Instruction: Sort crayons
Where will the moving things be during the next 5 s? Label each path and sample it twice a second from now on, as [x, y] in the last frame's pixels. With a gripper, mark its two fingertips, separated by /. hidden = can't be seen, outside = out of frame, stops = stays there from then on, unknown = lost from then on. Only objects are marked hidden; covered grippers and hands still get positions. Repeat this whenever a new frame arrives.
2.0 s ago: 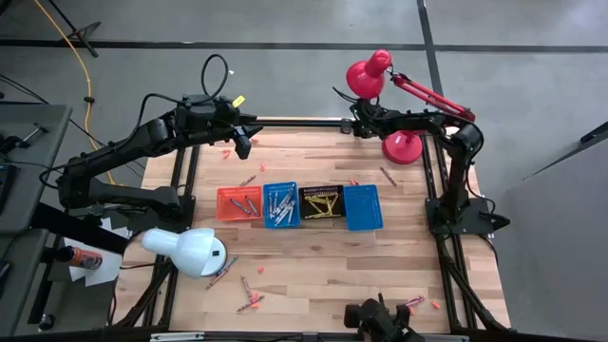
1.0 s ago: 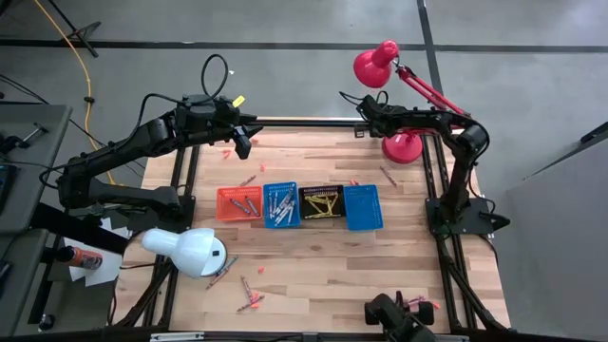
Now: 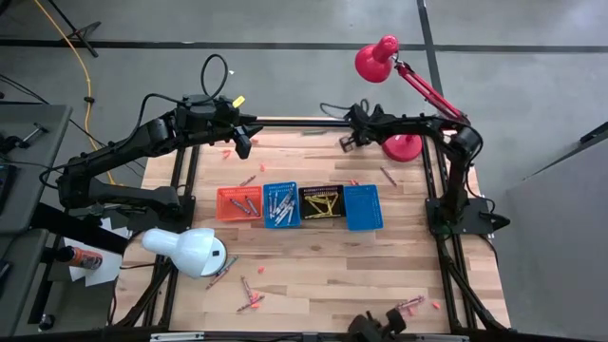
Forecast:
green crayon: [314, 133] [308, 144] [303, 155] [303, 164] [302, 172] [302, 178] [302, 179] [301, 179] [302, 180] [302, 180] [302, 173]
robot's left gripper: [256, 118]/[262, 126] [258, 120]/[264, 127] [285, 136]/[290, 143] [307, 152]/[309, 160] [306, 157]/[307, 165] [306, 151]/[308, 158] [298, 173]/[298, 182] [302, 171]/[301, 179] [300, 176]/[299, 183] [300, 177]/[300, 178] [303, 168]/[303, 168]
robot's right gripper: [355, 144]/[355, 144] [334, 143]/[334, 143] [351, 152]/[351, 152] [365, 164]/[365, 164] stops

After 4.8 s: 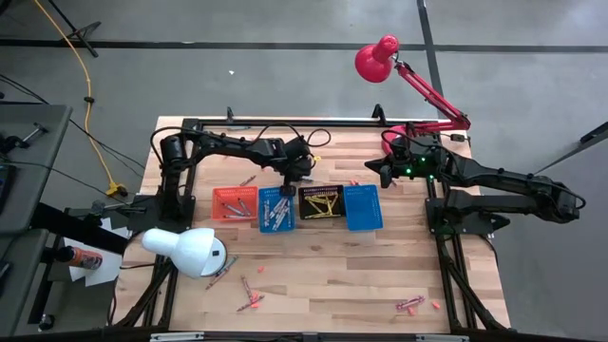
green crayon: [301, 181] [302, 168] [302, 177] hidden [303, 185] [303, 184] [306, 180] stops
robot's left gripper: [300, 177]/[300, 177] [302, 150]/[302, 150] [302, 156]/[302, 157] [306, 175]/[305, 182] [300, 176]/[299, 184] [297, 181]/[296, 188] [299, 172]/[298, 179] [302, 171]/[299, 178] [301, 172]/[299, 179] [295, 174]/[293, 180] [293, 176]/[293, 177]

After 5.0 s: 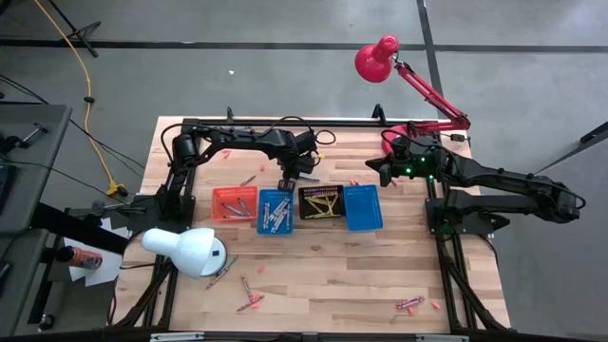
green crayon: [308, 180] [305, 166] [302, 153] [300, 145] [281, 155] [281, 171] [241, 205] hidden hidden hidden hidden
robot's left gripper: [293, 176]/[293, 177] [294, 174]/[294, 174] [290, 156]/[290, 156] [293, 154]/[293, 154] [281, 164]/[281, 164] [280, 171]/[280, 171] [237, 207]/[237, 207] [226, 208]/[226, 208] [224, 202]/[225, 209] [263, 171]/[266, 180] [276, 191]/[280, 199]
robot's right gripper: [366, 163]/[366, 163] [366, 162]/[366, 162] [366, 162]/[366, 162] [366, 162]/[366, 162] [353, 146]/[353, 146] [351, 147]/[351, 147] [351, 148]/[351, 148] [351, 150]/[351, 150] [351, 151]/[351, 151] [353, 151]/[353, 151] [359, 190]/[359, 190]

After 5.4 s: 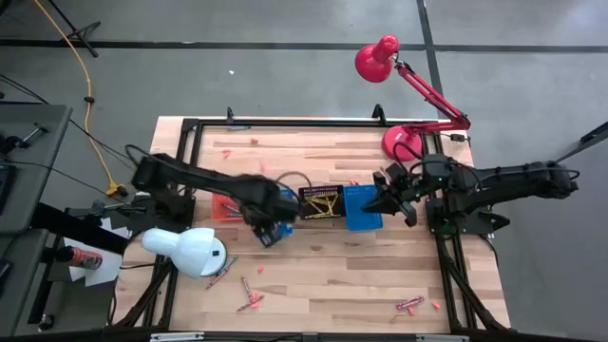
white desk lamp: [189, 252] [189, 252] [189, 252] [189, 252] [189, 252] [189, 252] [188, 248] [188, 243] stops
robot's left gripper: [252, 220]/[258, 228] [245, 257]/[249, 267] [235, 252]/[241, 260] [232, 256]/[239, 263] [229, 260]/[235, 267] [230, 260]/[231, 260] [231, 258]/[232, 258] [250, 242]/[250, 242] [300, 220]/[300, 220] [309, 167]/[309, 167] [307, 170]/[307, 170]
robot's right gripper: [363, 210]/[363, 210] [360, 213]/[360, 213] [360, 211]/[360, 211] [358, 207]/[358, 207] [358, 205]/[358, 205] [358, 205]/[358, 205] [358, 206]/[358, 206] [357, 202]/[357, 202] [357, 202]/[357, 202] [356, 181]/[355, 181] [350, 184]/[350, 184]

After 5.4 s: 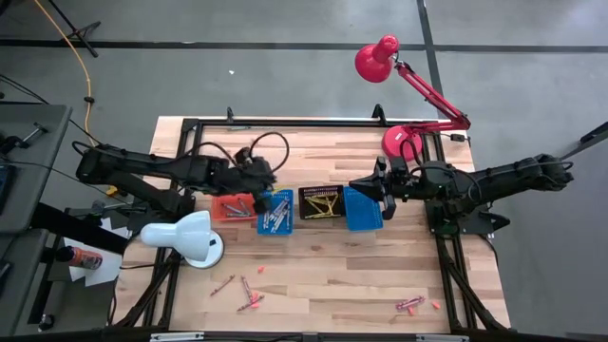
robot's left gripper: [275, 178]/[275, 178] [244, 192]/[244, 192] [237, 192]/[238, 193] [237, 190]/[240, 195] [274, 162]/[277, 169] [290, 151]/[291, 153] [288, 137]/[289, 140] [287, 138]/[288, 142] [250, 108]/[253, 109] [233, 127]/[236, 128] [229, 129]/[229, 129]
robot's right gripper: [350, 184]/[350, 184] [350, 185]/[350, 185] [350, 185]/[350, 185] [350, 183]/[350, 183] [352, 160]/[352, 160] [348, 147]/[348, 147] [350, 139]/[350, 139] [343, 140]/[343, 140] [336, 134]/[336, 134] stops

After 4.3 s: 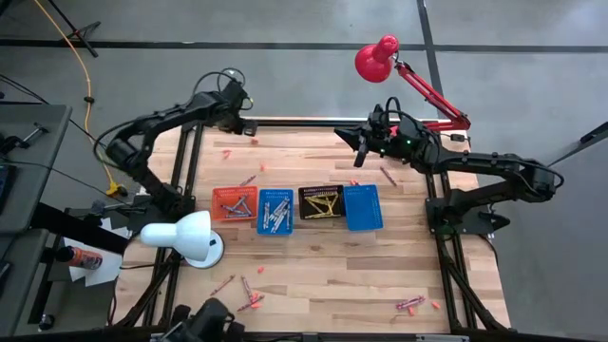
green crayon: hidden hidden hidden hidden hidden [239, 137] [239, 146] [238, 149] stops
robot's left gripper: [237, 130]/[240, 131] [233, 128]/[233, 128] [228, 126]/[228, 126] [230, 132]/[230, 132] [236, 125]/[236, 125] [241, 129]/[241, 129] [241, 128]/[241, 128] [237, 146]/[242, 150] [239, 142]/[241, 152] [237, 148]/[238, 157] [237, 156]/[237, 156]

